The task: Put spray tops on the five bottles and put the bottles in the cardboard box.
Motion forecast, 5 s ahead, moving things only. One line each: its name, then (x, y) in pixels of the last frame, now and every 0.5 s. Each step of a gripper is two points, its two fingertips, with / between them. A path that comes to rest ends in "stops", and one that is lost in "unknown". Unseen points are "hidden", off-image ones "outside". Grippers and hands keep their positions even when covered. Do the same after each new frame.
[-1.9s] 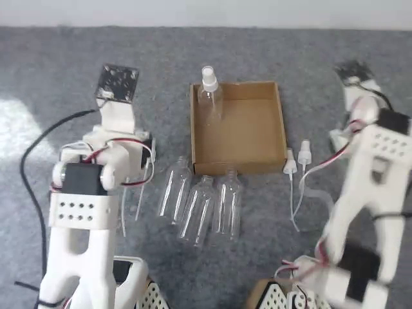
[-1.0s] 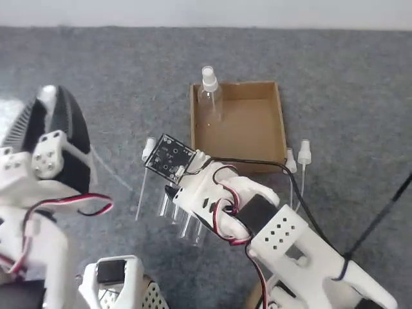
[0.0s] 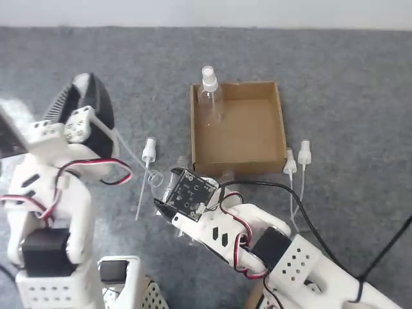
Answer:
white spray top with tube: (99, 111) (152, 136) (162, 141) (171, 145) (173, 144) (182, 142) (189, 132) (202, 110) (213, 89) (205, 96) (203, 100)
clear plastic bottle: (174, 194) (183, 182) (188, 179) (192, 178) (195, 176) (201, 170) (205, 164) (212, 148) (218, 130) (211, 136) (209, 137)
left gripper: (73, 83)/(91, 73) (135, 114)/(153, 109) (148, 120)/(165, 117) (158, 125)/(175, 124) (160, 125)/(178, 125) (168, 128)/(188, 130) (159, 132)/(190, 134) (148, 137)/(189, 143) (153, 145)/(194, 158) (169, 150)/(205, 172) (180, 154)/(214, 180)
right gripper: (154, 199)/(172, 169) (164, 187)/(185, 159) (167, 186)/(188, 158) (169, 185)/(191, 157) (171, 184)/(192, 157) (179, 177)/(200, 152) (182, 167)/(207, 145) (190, 141)/(219, 125) (197, 119)/(229, 105) (189, 128)/(222, 112) (188, 133)/(221, 117)

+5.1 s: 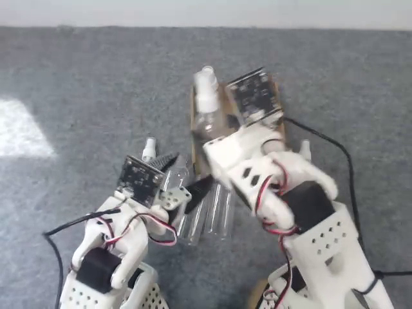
white spray top with tube: (207, 98) (257, 52) (272, 52) (261, 66) (258, 67) (260, 67) (259, 67) (260, 68) (264, 71) stops
clear plastic bottle: (212, 134) (257, 86) (266, 79) (257, 93) (254, 96) (256, 96) (257, 97) (258, 98) (260, 100) hidden (260, 101)
left gripper: (179, 154)/(213, 176) (164, 142)/(198, 156) (165, 143)/(171, 144) stops
right gripper: (192, 131)/(227, 115) (236, 79)/(273, 71) (252, 67)/(281, 68) (244, 82)/(272, 80) (240, 84)/(268, 81) (243, 84)/(271, 80) (243, 85)/(274, 79) (242, 84)/(279, 78) (243, 80)/(285, 75) (252, 56)/(297, 53) (297, 132)/(335, 127)

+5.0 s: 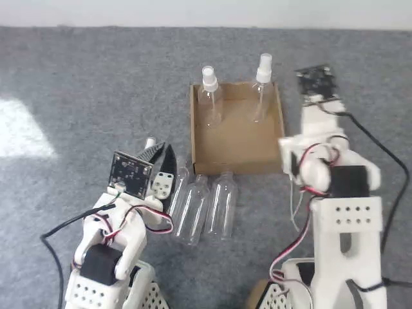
white spray top with tube: (303, 165) (303, 165) (306, 166) (312, 166) (321, 143) (196, 161) (153, 180) (153, 184) stops
left gripper: (164, 143)/(170, 144) (103, 149)/(111, 149) (102, 168)/(112, 168) (99, 167)/(109, 167) (70, 153)/(80, 151) (24, 140)/(34, 137) (6, 145)/(17, 142) (6, 146)/(17, 142) (6, 146)/(17, 142) (13, 145)/(24, 141) (30, 141)/(42, 138)
right gripper: (297, 132)/(335, 127) (307, 153)/(332, 151) (304, 152)/(321, 151) (307, 148)/(319, 149) (314, 126)/(327, 126) (185, 145)/(198, 141) (148, 158)/(163, 154) (158, 160)/(183, 153) (189, 190)/(217, 182) (219, 206)/(248, 198) (248, 203)/(276, 196)

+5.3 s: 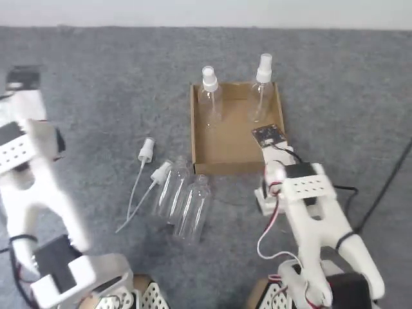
white spray top with tube: (143, 164) (143, 164) (143, 164) (142, 163) (132, 152) (126, 155) (118, 159) (107, 153) (96, 148) (105, 133) (119, 116)
left gripper: (40, 139)/(53, 135) (99, 139)/(114, 139) (136, 142)/(152, 144) (141, 148)/(155, 150) (132, 138)/(145, 139) (125, 140)/(137, 141) (116, 141)/(129, 142) (103, 133)/(117, 133) (90, 125)/(105, 124) (95, 108)/(112, 106) (104, 89)/(123, 85)
right gripper: (265, 201)/(292, 194) (323, 199)/(349, 192) (363, 200)/(387, 193) (373, 204)/(397, 198) (373, 202)/(397, 195) (374, 185)/(399, 179) (356, 167)/(381, 160) (324, 153)/(350, 146) (292, 140)/(320, 132) (246, 154)/(272, 140) (198, 175)/(220, 154)

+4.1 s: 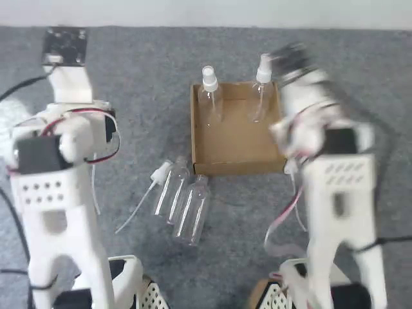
white spray top with tube: (94, 147) (108, 130) (122, 113) (133, 107) (123, 106) (135, 113) (168, 131) (183, 138) (185, 135) (193, 120) (209, 92)
clear plastic bottle: hidden hidden hidden (180, 190) (180, 190) (182, 188) (193, 177) (202, 170) (206, 164) (207, 154) (216, 132)
left gripper: (88, 124)/(103, 122) (97, 105)/(114, 102) (106, 85)/(125, 81) (114, 78)/(134, 73) (102, 76)/(122, 70) (118, 86)/(137, 81) (156, 113)/(173, 112) (171, 122)/(187, 124) (170, 125)/(187, 126) (161, 124)/(184, 126) (158, 136)/(192, 144)
right gripper: (285, 137)/(313, 129) (237, 158)/(262, 143) (188, 180)/(210, 156) (159, 192)/(178, 165) (159, 192)/(178, 165) (160, 191)/(180, 164) (169, 183)/(190, 156) (177, 178)/(198, 150) (184, 168)/(205, 142) (184, 155)/(211, 133) (194, 127)/(225, 109)

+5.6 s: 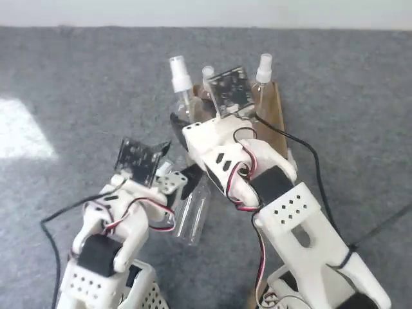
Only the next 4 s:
white spray top with tube: (182, 80) (203, 92) (230, 71) (224, 78) (226, 86) (224, 90) (221, 93) stops
clear plastic bottle: (193, 117) (203, 127) (228, 103) (223, 106) (225, 113) (223, 117) (220, 120) stops
clear bottle with white spray top: (210, 98) (210, 98) (209, 96) (208, 89) (213, 88) (215, 88) stops
left gripper: (171, 141)/(203, 166) (166, 136)/(195, 162) (135, 131)/(164, 134) (107, 121)/(112, 121) stops
right gripper: (171, 114)/(203, 98) (183, 118)/(216, 105) (209, 94)/(242, 87) (208, 100)/(237, 92) (210, 105)/(239, 98) (209, 108)/(237, 101) (205, 111)/(234, 103) stops

